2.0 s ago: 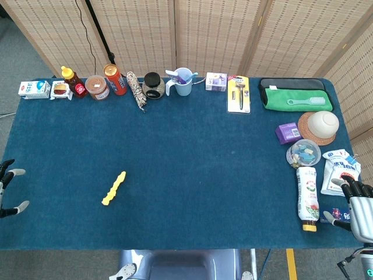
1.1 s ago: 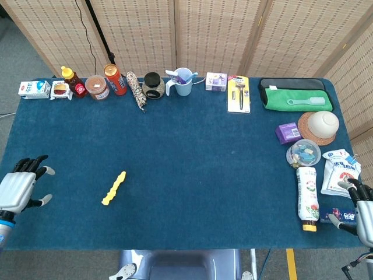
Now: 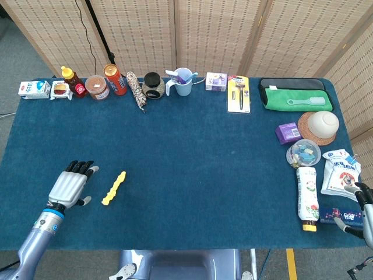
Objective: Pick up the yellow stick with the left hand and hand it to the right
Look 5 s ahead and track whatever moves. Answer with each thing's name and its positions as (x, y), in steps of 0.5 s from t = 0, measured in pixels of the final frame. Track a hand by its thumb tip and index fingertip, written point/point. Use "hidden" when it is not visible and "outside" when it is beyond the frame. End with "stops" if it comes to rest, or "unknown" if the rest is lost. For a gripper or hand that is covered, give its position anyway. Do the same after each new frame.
yellow clay stick: (114, 188) (114, 188) (115, 188) (114, 188) (112, 186) (109, 184) stops
left robot hand: (91, 198)/(98, 168) (108, 203)/(112, 167) (118, 205)/(124, 170) (112, 204)/(119, 169) (106, 201)/(112, 166) (100, 196)/(104, 160) (97, 194)/(99, 165) (95, 192)/(95, 186) (94, 194)/(93, 186) (98, 196)/(97, 187) (101, 198)/(99, 188)
right robot hand: (335, 218)/(345, 187) (340, 221)/(351, 191) (344, 223)/(356, 192) (345, 224)/(357, 193) (344, 225)/(357, 194) (344, 224)/(356, 194) (343, 224)/(355, 193) (344, 224)/(356, 194) (345, 225)/(357, 194) (347, 225)/(360, 195) (349, 226)/(362, 196)

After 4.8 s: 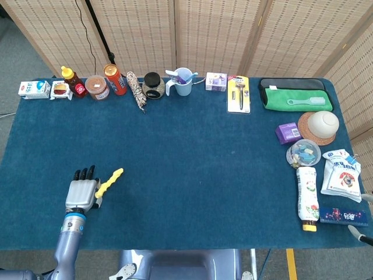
yellow clay stick: (108, 183) (107, 182) (109, 182) (112, 180) (116, 179) (117, 176) (121, 169) (128, 164) (139, 165) (157, 162) (169, 162)
left robot hand: (101, 197)/(99, 187) (101, 198)/(99, 188) (104, 199)/(101, 189) (107, 197)/(106, 189) (103, 187)/(106, 182) (100, 177)/(105, 173) (103, 166)/(109, 164) (111, 157)/(117, 157) (122, 156)/(129, 157) (140, 150)/(147, 151) (154, 149)/(161, 151)
right robot hand: (349, 226)/(361, 196) (350, 227)/(364, 196) (352, 227)/(366, 197) (354, 227)/(367, 197) (353, 226)/(366, 196) (348, 223)/(361, 192) (340, 218)/(352, 186) (326, 211)/(335, 182) (291, 204)/(294, 181) (249, 201)/(248, 178) (230, 193)/(230, 174)

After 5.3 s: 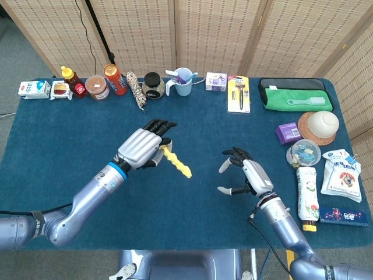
yellow clay stick: (177, 162) (185, 163) (190, 165) (192, 166) (192, 166) (194, 166) (195, 164) stops
left robot hand: (162, 149)/(170, 150) (172, 149)/(179, 152) (177, 151)/(185, 152) (181, 152)/(188, 154) (183, 152)/(190, 155) (185, 152)/(192, 154) (187, 151)/(193, 153) (188, 150)/(195, 152) (188, 151)/(194, 154) (186, 152)/(192, 154) (183, 152)/(190, 154)
right robot hand: (218, 188)/(220, 172) (209, 185)/(211, 172) (202, 185)/(206, 173) (200, 182)/(204, 174) (198, 182)/(202, 175) (198, 181)/(203, 174) (198, 181)/(203, 174) (198, 180)/(205, 173) (200, 177)/(207, 174) (202, 176)/(210, 177) (203, 177)/(212, 180)

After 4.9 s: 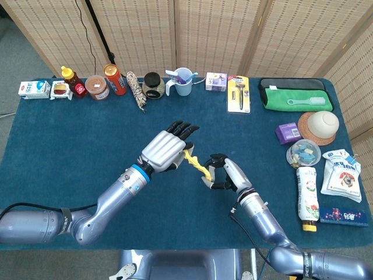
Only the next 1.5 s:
yellow clay stick: (198, 165) (198, 164) (198, 161) (210, 160)
left robot hand: (184, 152)/(191, 155) (181, 149)/(187, 153) (174, 145)/(180, 149) (161, 136)/(168, 141)
right robot hand: (202, 177)/(212, 180) (205, 177)/(214, 180) (209, 175)/(219, 180) (216, 174)/(226, 179)

